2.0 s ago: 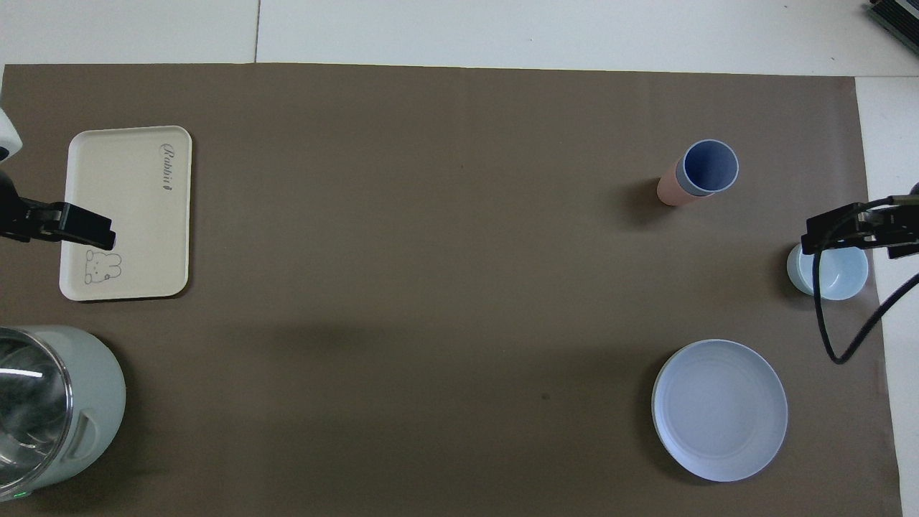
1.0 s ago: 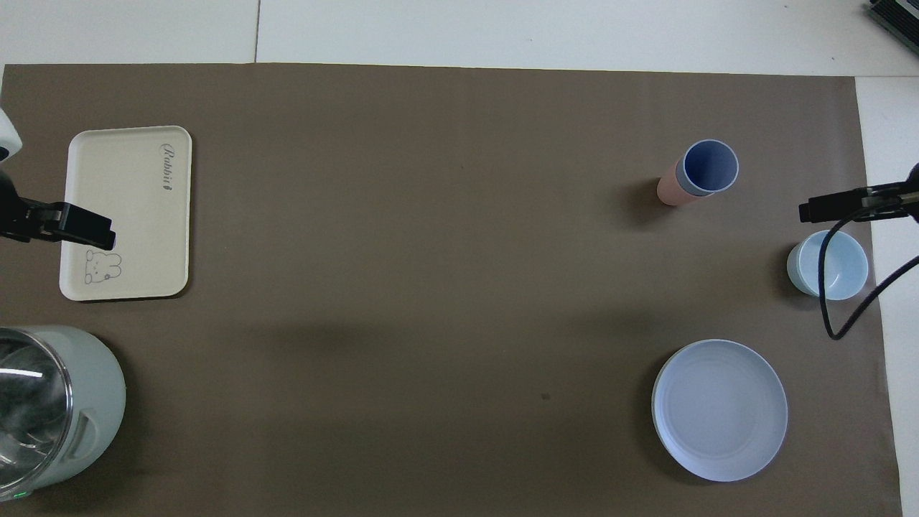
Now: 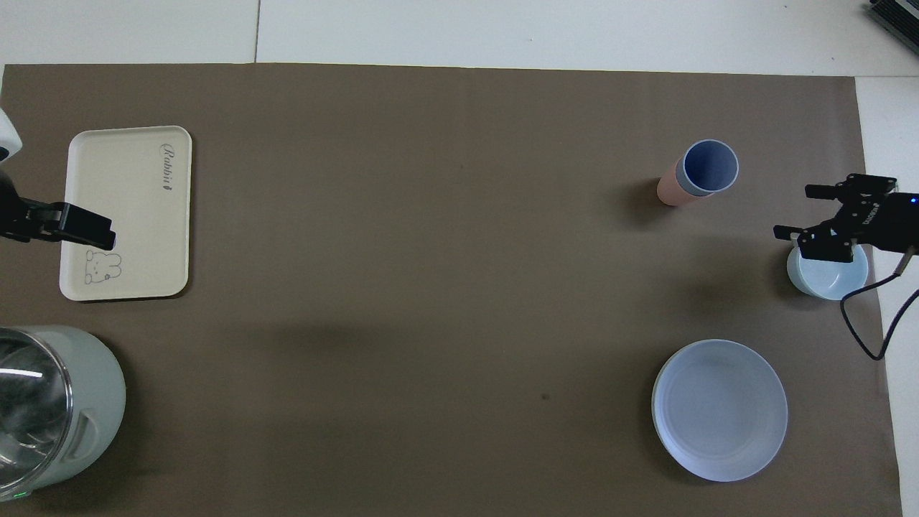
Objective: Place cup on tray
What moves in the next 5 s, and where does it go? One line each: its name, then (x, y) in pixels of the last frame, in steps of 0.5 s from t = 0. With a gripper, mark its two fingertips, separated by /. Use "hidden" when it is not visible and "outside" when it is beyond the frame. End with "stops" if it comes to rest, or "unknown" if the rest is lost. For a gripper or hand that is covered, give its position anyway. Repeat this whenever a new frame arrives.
blue cup: (699, 172) (699, 172) (699, 172) (699, 170) (697, 169) (695, 162) (705, 139) (674, 127) (568, 149) (500, 179) (448, 213)
pink cup: (688, 178) (688, 178) (688, 178) (688, 177) (686, 176) (684, 170) (695, 153) (669, 149) (580, 166) (519, 193) (471, 225)
robot's left gripper: (105, 240)/(27, 234) (105, 240)/(27, 234) (105, 240)/(27, 234) (105, 240)/(27, 234) (105, 240)/(27, 234) (105, 240)/(27, 234) (105, 240)/(27, 234) (105, 240)/(27, 234) (144, 244)/(67, 231) (194, 263)/(121, 249) (288, 197)/(240, 223)
robot's right gripper: (778, 188)/(752, 225) (734, 179)/(712, 216) (728, 167)/(703, 204) (709, 165)/(684, 200) (694, 158)/(668, 194) (692, 155)/(669, 186) (701, 130)/(677, 164) (684, 125)/(653, 164) (587, 149)/(550, 195) (507, 185)/(475, 239) (485, 199)/(454, 254)

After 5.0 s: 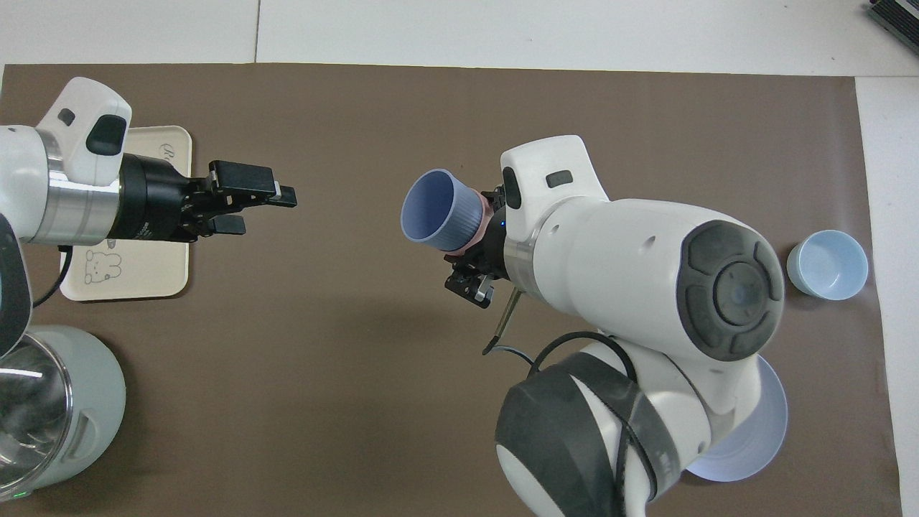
blue cup: (448, 213) (448, 213) (451, 212) (451, 209) (449, 205) (445, 205) (444, 207) (445, 206) (434, 189) (199, 154) (50, 178)
pink cup: (471, 225) (471, 225) (474, 225) (475, 223) (474, 220) (470, 221) (468, 223) (468, 223) (475, 217) (535, 161) (647, 108)
robot's left gripper: (286, 198)/(237, 223) (363, 168)/(334, 201) (419, 183)/(399, 203) (412, 192)/(407, 196) (406, 196)/(404, 198) (423, 183)/(397, 207) (429, 208)/(407, 225) (420, 216)/(417, 219) (346, 162)/(343, 165) (168, 156)/(163, 158) (15, 180)/(10, 181)
robot's right gripper: (485, 199)/(454, 255) (486, 198)/(454, 254) (488, 199)/(456, 254) (491, 197)/(459, 252) (492, 194)/(458, 249) (487, 197)/(454, 252) (487, 197)/(454, 252) (486, 198)/(453, 252) (488, 192)/(455, 247) (548, 145)/(507, 194) (655, 92)/(616, 130)

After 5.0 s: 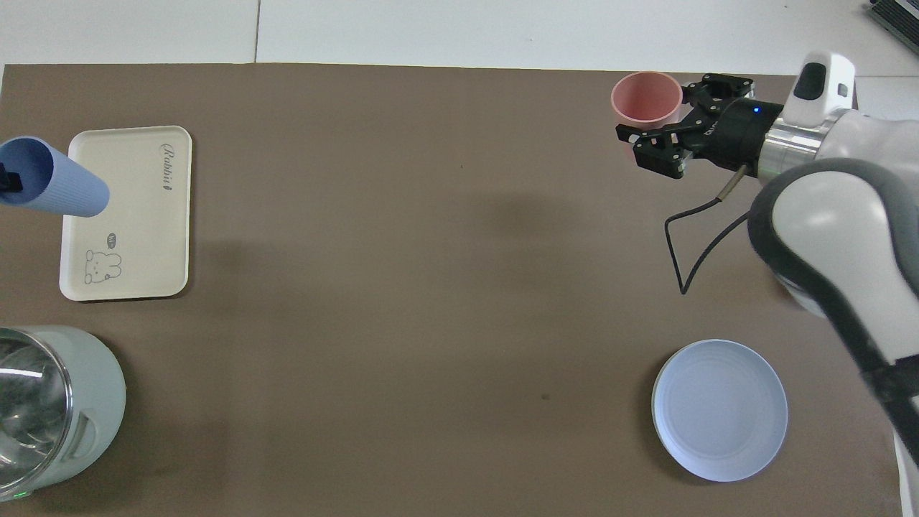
blue cup: (50, 178) (49, 192) (86, 200) (92, 202) stops
pink cup: (646, 108) (688, 112) (685, 149) (679, 164) (678, 172) stops
robot's left gripper: (17, 179)/(13, 180) (27, 194)/(23, 195) (58, 202)/(55, 203) (62, 197)/(51, 200) (57, 185)/(31, 191) (54, 183)/(24, 189) (87, 189)/(48, 187) (74, 235)/(15, 233) (92, 222)/(10, 219) (108, 218)/(27, 217) (109, 218)/(28, 216)
robot's right gripper: (651, 93)/(612, 131) (695, 95)/(662, 128) (690, 130)/(663, 160) (682, 149)/(657, 178) (688, 148)/(658, 184) (716, 121)/(683, 157) (764, 130)/(730, 165) (795, 166)/(738, 188) (864, 220)/(788, 222) outside/(842, 252) (899, 257)/(815, 256)

